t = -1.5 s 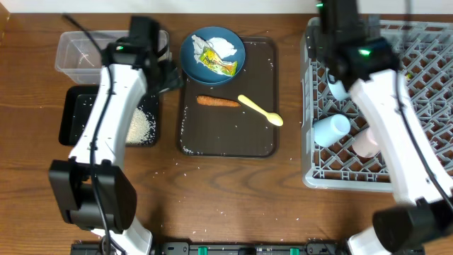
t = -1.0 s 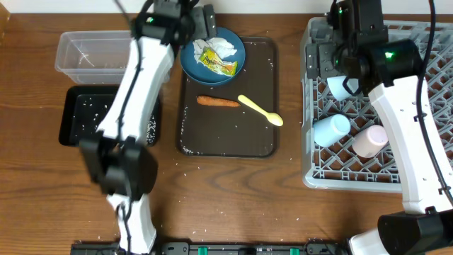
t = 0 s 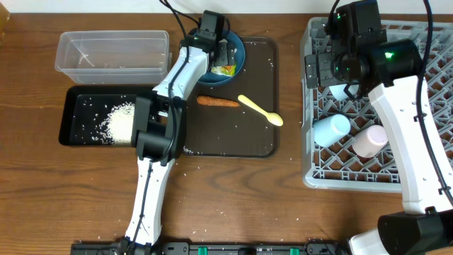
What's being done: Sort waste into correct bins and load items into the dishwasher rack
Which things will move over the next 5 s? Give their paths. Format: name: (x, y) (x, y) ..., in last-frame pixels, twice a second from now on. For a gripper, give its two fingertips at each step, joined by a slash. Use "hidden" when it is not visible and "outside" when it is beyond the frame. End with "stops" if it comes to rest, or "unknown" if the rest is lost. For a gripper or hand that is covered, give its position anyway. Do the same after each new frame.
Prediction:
blue plate: (213, 55) (213, 56) (214, 56) (214, 56) (214, 56) (214, 56) (214, 56) (214, 56) (214, 56) (220, 61) (227, 66)
crumpled white napkin: hidden hidden (218, 37) (154, 25) hidden hidden (133, 64) hidden hidden hidden hidden
yellow-green wrapper: (217, 64) (214, 59) (211, 54) (154, 44) (144, 49) (145, 58) (147, 64) stops
robot's left gripper: (200, 56)/(228, 55) (210, 57)/(215, 57) (207, 36)/(207, 36) (141, 29)/(142, 29) (125, 52)/(135, 44) (131, 51)/(149, 39) (172, 56)/(194, 51) (149, 63)/(173, 58) (135, 66)/(170, 59) stops
robot's right gripper: (310, 72)/(352, 66) (310, 73)/(351, 67) (309, 74)/(350, 68) (308, 74)/(349, 69) (308, 75)/(349, 69) (309, 76)/(350, 71) (291, 51)/(325, 49) (232, 40)/(256, 42) (241, 64)/(249, 66) (247, 71)/(247, 71) (258, 67)/(258, 67)

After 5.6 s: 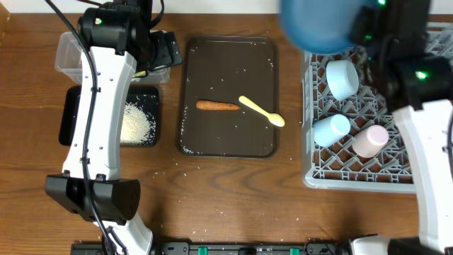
blue plate: (327, 11) (432, 18) hidden hidden (427, 65) stops
robot's right gripper: (385, 12)/(385, 12) outside outside outside outside outside outside (384, 45)/(406, 25) (379, 31)/(419, 9) (308, 30)/(340, 16) (244, 80)/(269, 64)

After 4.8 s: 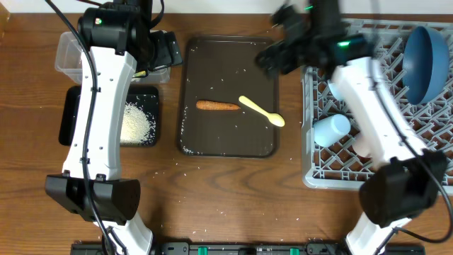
yellow spoon: (263, 111) (263, 111) (262, 114) (257, 118) (255, 95) (296, 84) (351, 85) (380, 86) hidden hidden hidden
robot's left gripper: (133, 67)/(172, 59) (133, 67)/(172, 59) (133, 67)/(172, 59) (133, 67)/(172, 59) (133, 67)/(172, 59) (133, 67)/(172, 59) (133, 67)/(172, 59) (133, 67)/(172, 59) (133, 67)/(172, 59) (133, 65)/(172, 57) (167, 88)/(193, 70)
robot's right gripper: (254, 62)/(281, 48) (250, 110)/(267, 96) (255, 124)/(265, 115) (261, 122)/(261, 121) (249, 98)/(249, 98) (327, 65)/(327, 65) (381, 71)/(385, 71) (372, 80)/(383, 81) (330, 64)/(356, 63) (269, 79)/(303, 70) (265, 85)/(298, 76)

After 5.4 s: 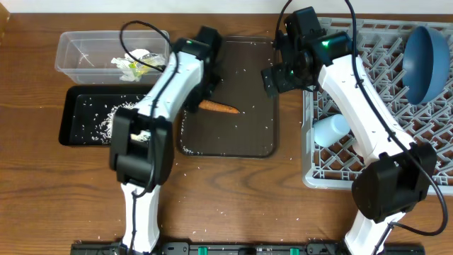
orange carrot: (217, 107) (216, 110) (214, 112) (170, 97) (120, 106) (108, 123) (111, 130) stops
robot's left gripper: (192, 109)/(209, 90) (203, 113)/(214, 102) (207, 108)/(209, 106) (162, 82)/(165, 79) (91, 107)/(92, 103) (101, 129)/(104, 121) (91, 117)/(96, 105) (64, 113)/(76, 75) stops
robot's right gripper: (266, 87)/(299, 78) (267, 89)/(300, 80) (267, 91)/(300, 82) (269, 91)/(302, 82) (269, 90)/(302, 81) (269, 91)/(302, 81) (268, 89)/(301, 80) (299, 60)/(344, 48) (337, 69)/(394, 56) (375, 61)/(438, 55) (346, 121)/(393, 117)

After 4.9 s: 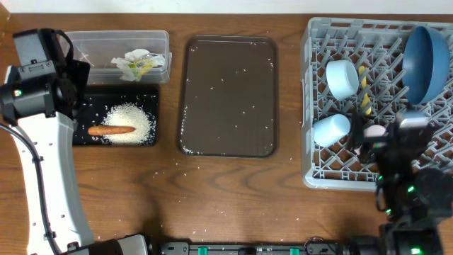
robot's left gripper: (64, 113)/(76, 75) (64, 113)/(76, 75) (64, 114)/(76, 75) (64, 113)/(76, 75) (60, 115)/(73, 75) (79, 113)/(118, 96) (115, 134)/(155, 134) (126, 144)/(163, 144) stops
robot's right gripper: (352, 110)/(402, 106) (333, 141)/(373, 139) (329, 146)/(368, 143) stops

